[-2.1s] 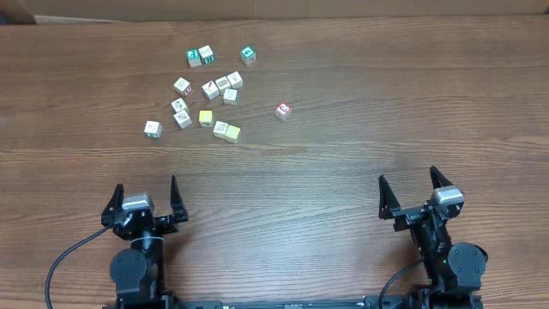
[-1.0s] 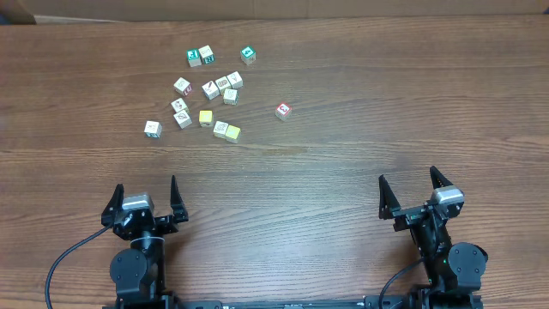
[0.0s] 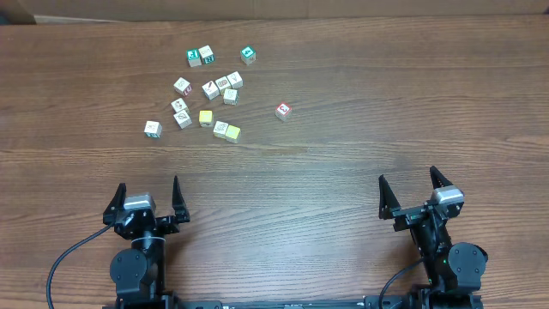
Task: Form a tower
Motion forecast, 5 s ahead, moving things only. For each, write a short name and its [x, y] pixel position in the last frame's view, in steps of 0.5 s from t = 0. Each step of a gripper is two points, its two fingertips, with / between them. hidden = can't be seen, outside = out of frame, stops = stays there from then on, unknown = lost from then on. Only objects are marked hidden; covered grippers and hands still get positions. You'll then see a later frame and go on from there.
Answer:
robot's left gripper: [125, 186]/[172, 180] [125, 185]/[173, 179] [118, 188]/[165, 179] [120, 190]/[167, 180] [122, 190]/[168, 181] [98, 161]/[159, 160] [70, 83]/[139, 83] [128, 65]/[173, 61] [175, 90]/[179, 89] [169, 61]/[196, 56] [185, 82]/[205, 78]

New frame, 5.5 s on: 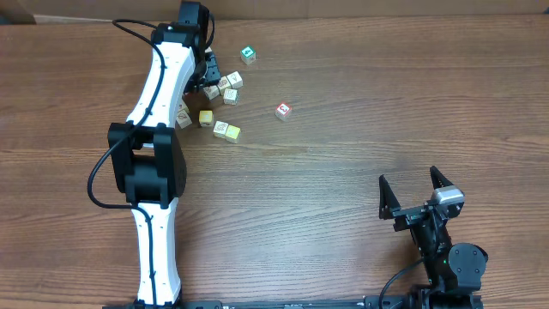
white block with diagonal picture: [211, 91] [210, 93] [208, 96] [207, 98] [207, 99] [208, 100] [210, 102] [212, 105] [211, 98] [218, 85] [261, 109]
robot's left gripper: [193, 86]/[208, 81] [194, 84]/[210, 78] [197, 89]/[209, 85] [197, 95]/[208, 91] [197, 98]/[210, 95] [202, 98]/[210, 96] [204, 106]/[214, 104] [207, 107]/[217, 106] [208, 102]/[215, 100] [207, 86]/[215, 85] [261, 108]/[269, 108]

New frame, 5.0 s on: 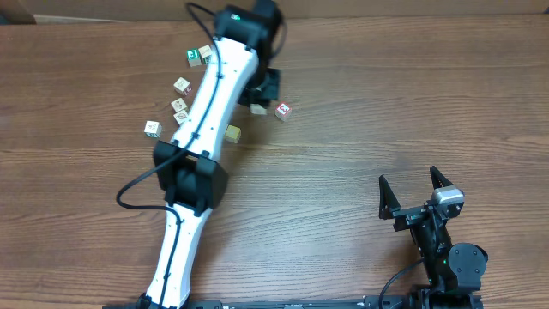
white block with diagonal picture: [258, 107] [297, 128] [310, 141] [302, 146] [297, 154] [294, 156] [294, 156] [290, 156] stops
robot's left gripper: [257, 106]/[265, 107] [301, 129]/[308, 131] [306, 135]/[313, 136] [296, 145]/[303, 145] [292, 153]/[298, 153] [285, 154]/[303, 154] [286, 154]/[302, 154] [282, 152]/[294, 152] stops

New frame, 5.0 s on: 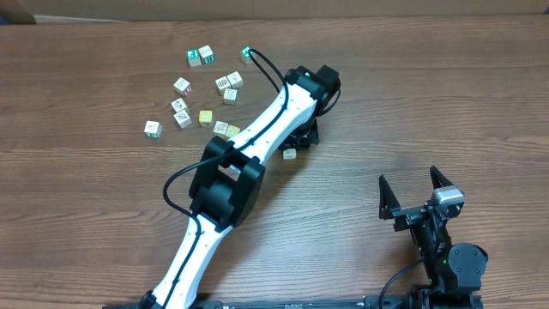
white block with diagonal picture: [290, 153] [283, 148] stops
white picture block: [220, 130] [220, 130] [220, 130] [220, 130] [220, 130] [220, 130] hidden hidden hidden hidden [185, 130]
yellow-green topped block: [232, 134] [232, 134] hidden hidden hidden hidden [232, 134] [232, 134] hidden hidden [197, 125]
yellow topped block: [206, 118] [206, 118] [206, 118] [206, 118] [206, 118] [206, 118] [206, 118] [206, 118] hidden hidden [194, 112]
robot's left gripper: [283, 148]/[291, 148] [275, 143]/[283, 143] [275, 142]/[283, 142] [275, 141]/[284, 141] [272, 141]/[287, 141] [275, 110]/[276, 110] [248, 120]/[248, 120] [245, 142]/[246, 142] [223, 129]/[223, 129] [206, 102]/[206, 102] [187, 104]/[187, 104]

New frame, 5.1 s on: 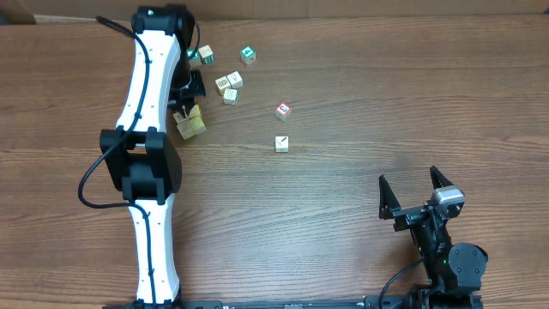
white picture block: [185, 130] [185, 126] [184, 113] [190, 107] [197, 102] [197, 101] [197, 100] [197, 99] [193, 96] [191, 95] [202, 111]
yellow-green topped block: [197, 125] [200, 124] [208, 121] stops
yellow topped block: [194, 112] [194, 112] hidden hidden hidden hidden [180, 98] [179, 98] [179, 98] [179, 98] hidden
white block with round symbol: [180, 118] [180, 118] hidden hidden hidden hidden hidden hidden [172, 94] [172, 94] hidden
robot's left gripper: [185, 115]/[185, 115] [185, 134]/[185, 134] [182, 121]/[196, 118] [186, 110]/[202, 106] [188, 102]/[203, 98] [190, 102]/[202, 98] [192, 97]/[200, 95] [192, 98]/[199, 96] [186, 89]/[193, 88] [186, 92]/[193, 91] [211, 109]/[218, 108]

